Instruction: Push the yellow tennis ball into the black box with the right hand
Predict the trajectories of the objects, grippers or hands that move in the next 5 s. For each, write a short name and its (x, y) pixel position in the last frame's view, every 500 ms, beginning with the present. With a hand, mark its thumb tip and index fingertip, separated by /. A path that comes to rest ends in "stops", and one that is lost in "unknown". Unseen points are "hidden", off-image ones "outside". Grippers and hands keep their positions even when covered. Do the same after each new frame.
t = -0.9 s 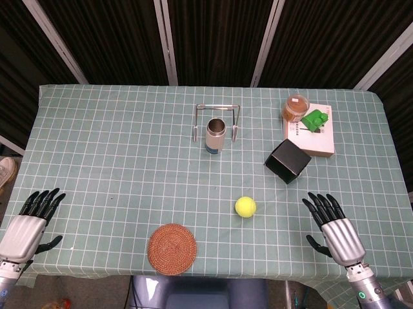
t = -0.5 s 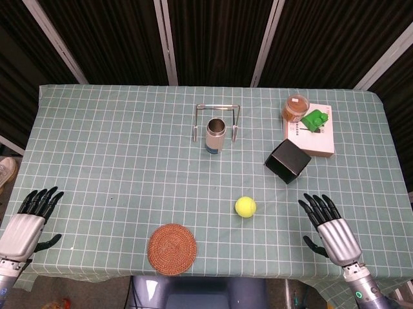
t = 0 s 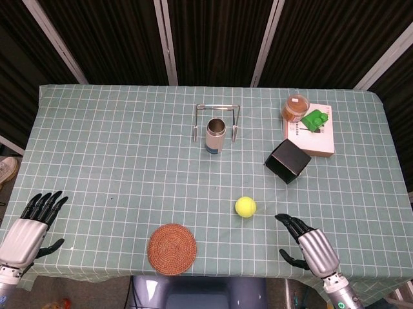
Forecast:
yellow tennis ball: (245, 207) (245, 207) (245, 207) (245, 207) (245, 207) (248, 205) (255, 199) (262, 196) (272, 191) (278, 190) (284, 187)
right robot hand: (280, 250)/(275, 216) (253, 255)/(246, 233) (232, 256)/(224, 241) (228, 246)/(221, 225) (226, 240)/(220, 216) (227, 232)/(223, 206) (233, 224)/(229, 198) (238, 217)/(234, 192) (243, 216)/(239, 191) (251, 217)/(246, 191) (264, 213)/(260, 188)

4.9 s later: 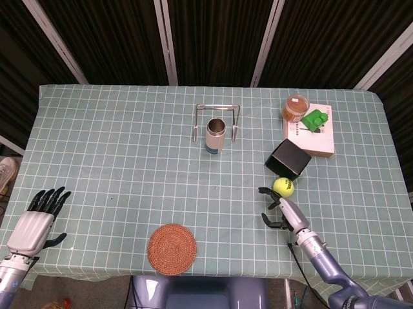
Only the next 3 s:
yellow tennis ball: (283, 187) (288, 186) (293, 182) (293, 174) (291, 166) (288, 161) (288, 160)
left robot hand: (66, 234)/(71, 191) (69, 233)/(75, 191) (72, 232)/(78, 190) stops
right robot hand: (263, 213)/(259, 188) (269, 211)/(263, 187) (275, 210)/(268, 186) (280, 207)/(270, 183) (280, 200)/(269, 177) (282, 201)/(270, 175) (283, 212)/(270, 181)

